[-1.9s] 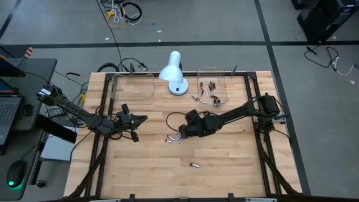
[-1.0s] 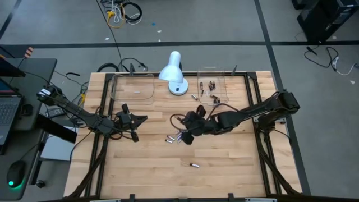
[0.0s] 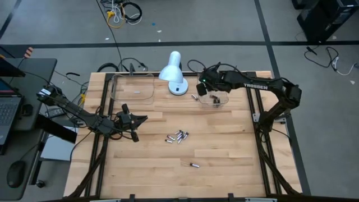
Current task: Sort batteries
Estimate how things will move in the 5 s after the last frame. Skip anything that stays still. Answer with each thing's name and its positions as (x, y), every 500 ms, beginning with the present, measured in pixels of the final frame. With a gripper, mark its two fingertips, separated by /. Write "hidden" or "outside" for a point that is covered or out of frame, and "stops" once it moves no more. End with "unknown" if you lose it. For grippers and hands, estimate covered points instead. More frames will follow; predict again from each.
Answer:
silver and black battery: (195, 165) (195, 165) (195, 165) (195, 165) (195, 165) (194, 164) (192, 158) (184, 148) (169, 133) (165, 130) (165, 129)
robot's left gripper: (147, 117)/(148, 118) (147, 117)/(148, 118) (149, 127)/(149, 128) (151, 129)/(151, 130) (152, 127)/(152, 128) (152, 127)/(152, 128) (152, 127)/(152, 128) (152, 131)/(152, 133) (158, 126)/(159, 134) (165, 124)/(166, 133) (165, 126)/(165, 129)
robot's right gripper: (208, 85)/(211, 84) (195, 88)/(198, 86) (188, 123)/(188, 119) (195, 152)/(194, 146) (197, 169)/(196, 160) (197, 171)/(196, 162) (196, 162)/(196, 159) (185, 142)/(185, 141) (167, 131)/(167, 130) stops

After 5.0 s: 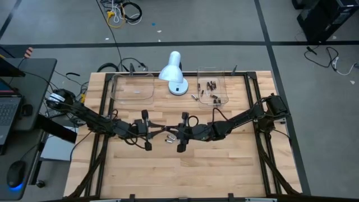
silver and black battery: (165, 129) (163, 124) (145, 108) (134, 95) (128, 93) hidden hidden hidden hidden (131, 97) (131, 97)
robot's left gripper: (165, 126)/(165, 129) (162, 122)/(162, 122) (143, 105)/(144, 106) (133, 95)/(133, 95) (129, 91)/(129, 92) (133, 92)/(133, 92) (128, 94)/(129, 94) (129, 92)/(132, 94) (138, 88)/(141, 90) (151, 126)/(149, 131) (160, 137)/(159, 141)
robot's right gripper: (166, 129)/(167, 128) (167, 130)/(169, 123) (172, 125)/(175, 119) (173, 123)/(176, 118) (173, 122)/(176, 117) (173, 122)/(175, 117) (173, 122)/(175, 118) (173, 122)/(175, 118) (173, 127)/(174, 122) (178, 137)/(179, 132) (184, 141)/(185, 136)

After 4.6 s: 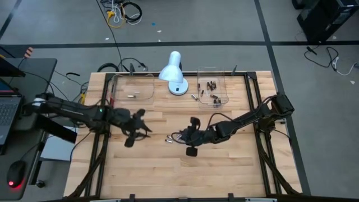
silver and black battery: (169, 141) (169, 141) (169, 141) (169, 141) (169, 141) (167, 143) (164, 143) (150, 121) (132, 94) (126, 89) (124, 89)
robot's left gripper: (152, 132)/(150, 136) (162, 138)/(161, 142) (167, 141)/(166, 145) (168, 138)/(167, 142) (167, 140)/(166, 142) (166, 142)/(166, 143) (164, 143)/(164, 144) (151, 113)/(151, 114) (128, 89)/(129, 89) (123, 87)/(125, 88) (132, 90)/(135, 92)

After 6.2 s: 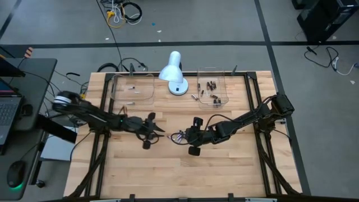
silver and black battery: (171, 137) (171, 137) (171, 137) (169, 140) (165, 137) (151, 118) (133, 97) (128, 95) hidden hidden hidden
robot's left gripper: (165, 132)/(165, 136) (171, 135)/(170, 141) (171, 136)/(170, 142) (170, 139)/(170, 140) (167, 142)/(167, 143) (151, 109)/(152, 110) (131, 98)/(132, 98) (124, 93)/(125, 94) stops

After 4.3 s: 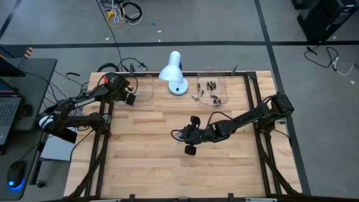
robot's left gripper: (123, 94)/(124, 95) (122, 94)/(124, 95) (122, 94)/(124, 94) (122, 93)/(124, 94) (122, 93)/(125, 95) (123, 89)/(127, 91) (135, 83)/(138, 86) (153, 118)/(153, 123) (160, 131)/(161, 136) (172, 128)/(174, 133) (175, 130)/(177, 135)
robot's right gripper: (179, 137)/(180, 132) (179, 136)/(180, 131) (179, 136)/(180, 131) (179, 136)/(180, 131) (179, 136)/(180, 131) (178, 136)/(179, 131) (178, 135)/(179, 130) (179, 137)/(179, 132) (177, 133)/(178, 129) (187, 131)/(188, 126) (189, 133)/(191, 129)

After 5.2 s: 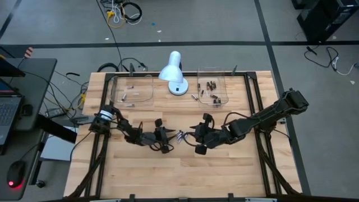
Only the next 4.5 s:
silver and black battery: (178, 132) (178, 132) (178, 133) (178, 133) (174, 129) (157, 116) (132, 99) (123, 95) hidden hidden
silver and black battery: (185, 136) (185, 136) (185, 136) (187, 136) (190, 138) (193, 140) (195, 140) (196, 141) hidden (208, 149)
robot's left gripper: (176, 130)/(177, 134) (176, 130)/(177, 135) (175, 130)/(176, 134) (175, 131)/(175, 132) (176, 132)/(176, 132) (159, 117)/(159, 117) (123, 95)/(124, 95) (122, 96)/(122, 97) (128, 100)/(128, 100) (127, 100)/(127, 100)

